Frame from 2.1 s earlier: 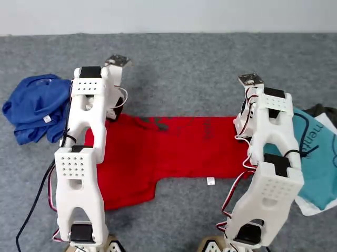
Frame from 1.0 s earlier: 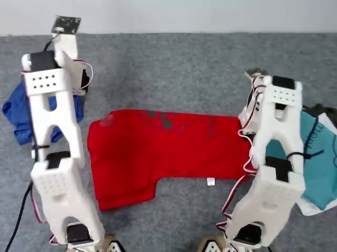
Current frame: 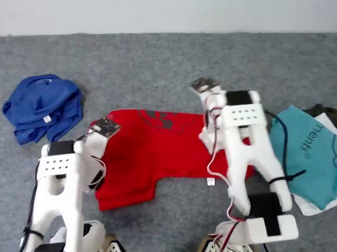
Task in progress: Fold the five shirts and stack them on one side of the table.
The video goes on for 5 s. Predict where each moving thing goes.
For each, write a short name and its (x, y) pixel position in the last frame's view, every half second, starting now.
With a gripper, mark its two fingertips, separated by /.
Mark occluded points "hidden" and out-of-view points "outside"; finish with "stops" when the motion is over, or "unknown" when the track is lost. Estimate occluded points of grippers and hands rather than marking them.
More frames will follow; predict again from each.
left gripper: (91, 176)/(82, 174) (66, 175)/(56, 176) (44, 173)/(35, 176) (22, 169)/(14, 173) (21, 168)/(13, 172) (21, 169)/(13, 173) (22, 169)/(13, 173) (22, 169)/(13, 173) (22, 169)/(13, 173) (23, 169)/(14, 173) (27, 168)/(18, 172)
right gripper: (206, 146)/(217, 144) (157, 176)/(165, 169) (130, 190)/(136, 180) (107, 204)/(112, 193) (99, 208)/(103, 196) (99, 206)/(103, 196) (99, 204)/(102, 195) (101, 198)/(103, 193) (103, 183)/(105, 179) (106, 162)/(108, 159) (111, 144)/(114, 140)

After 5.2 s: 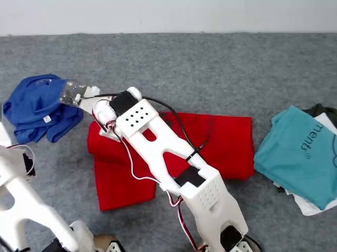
red t-shirt: (163, 152) (163, 152) (163, 152) (163, 152) (163, 152) (163, 152) (163, 152) (163, 152) (163, 152) (166, 148) (168, 145)
left gripper: (28, 167)/(19, 172) (28, 168)/(19, 172) (29, 169)/(20, 173) (29, 169)/(20, 173) (29, 169)/(21, 173) (27, 167)/(19, 171) (19, 160)/(10, 165) (15, 157)/(7, 161) (16, 157)/(7, 162) stops
right gripper: (113, 137)/(116, 133) (115, 137)/(118, 133) (117, 133)/(121, 128) (113, 150)/(118, 143) (125, 159)/(131, 152) (131, 161)/(137, 155) (116, 180)/(122, 172) (104, 214)/(108, 205) (102, 209)/(104, 203) (107, 189)/(109, 185) (113, 167)/(115, 163)

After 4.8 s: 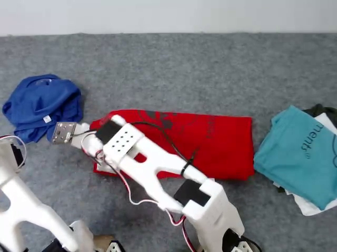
red t-shirt: (168, 145) (169, 144) (171, 143) (171, 143) (171, 143) (171, 143) (171, 143) (171, 143) (171, 143) (172, 142) (178, 138)
left gripper: (17, 159)/(9, 163) (17, 159)/(9, 163) (18, 159)/(10, 164) (19, 160)/(11, 165) (23, 159)/(14, 163) (34, 154)/(24, 158) (37, 151)/(27, 155) (37, 151)/(27, 155) (37, 151)/(27, 155) (37, 151)/(28, 155) (39, 153)/(29, 157)
right gripper: (112, 173)/(114, 170) (118, 153)/(120, 149) (125, 143)/(128, 139) (131, 141)/(136, 136) (155, 134)/(163, 129) (214, 132)/(225, 131) (233, 140)/(244, 141) (238, 143)/(248, 144) (241, 141)/(246, 141) (241, 131)/(246, 132) (246, 121)/(250, 122)

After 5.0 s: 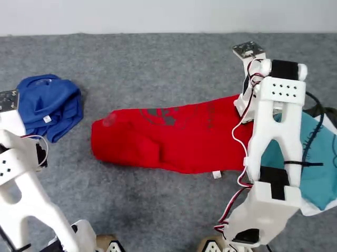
red t-shirt: (176, 138) (196, 141) (203, 142) (188, 142) (175, 142) (165, 141) (162, 141) (159, 140) stops
right gripper: (244, 121)/(249, 121) (266, 127)/(271, 128) (260, 131)/(264, 132) (211, 131)/(215, 130) (171, 131)/(175, 129) (144, 131)/(148, 129) (133, 131)/(138, 128) (125, 136)/(130, 131) (139, 133)/(147, 128) (150, 137)/(160, 131) (146, 147)/(154, 142)

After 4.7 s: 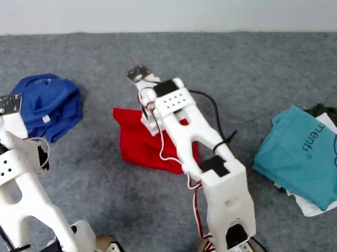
red t-shirt: (158, 140) (157, 141) (155, 142) (154, 142) (154, 142) (153, 142) (153, 142) (153, 142) (154, 142) (154, 141) (204, 121)
right gripper: (152, 140)/(162, 134) (141, 152)/(149, 147) (130, 164)/(136, 159) (125, 167)/(129, 163) (128, 158)/(131, 154) (130, 155)/(136, 149) (147, 151)/(157, 144) (174, 140)/(184, 136) (178, 141)/(185, 138) (181, 143)/(185, 141) (227, 117)/(232, 117)

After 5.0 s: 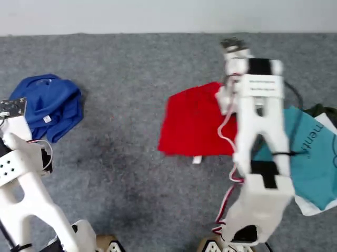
red t-shirt: (204, 121) (261, 131) (292, 142) (300, 147) (302, 150) (300, 151) (303, 148) (304, 148) (301, 150) (298, 154) (298, 154)
left gripper: (45, 159)/(36, 163) (45, 159)/(36, 163) (45, 159)/(36, 163) (45, 159)/(36, 163) (45, 159)/(36, 163) (45, 159)/(36, 163) (45, 159)/(36, 163) (46, 160)/(37, 164) (47, 162)/(38, 165) (48, 163)/(38, 166) (51, 166)/(41, 169)
right gripper: (227, 117)/(232, 117) (289, 128)/(293, 129) (328, 153)/(331, 156) (331, 158)/(333, 161) (332, 160)/(336, 165) (310, 154)/(317, 161) (293, 140)/(300, 146) (289, 144)/(296, 150) (288, 161)/(294, 169) (288, 175)/(293, 183) (274, 167)/(281, 173)

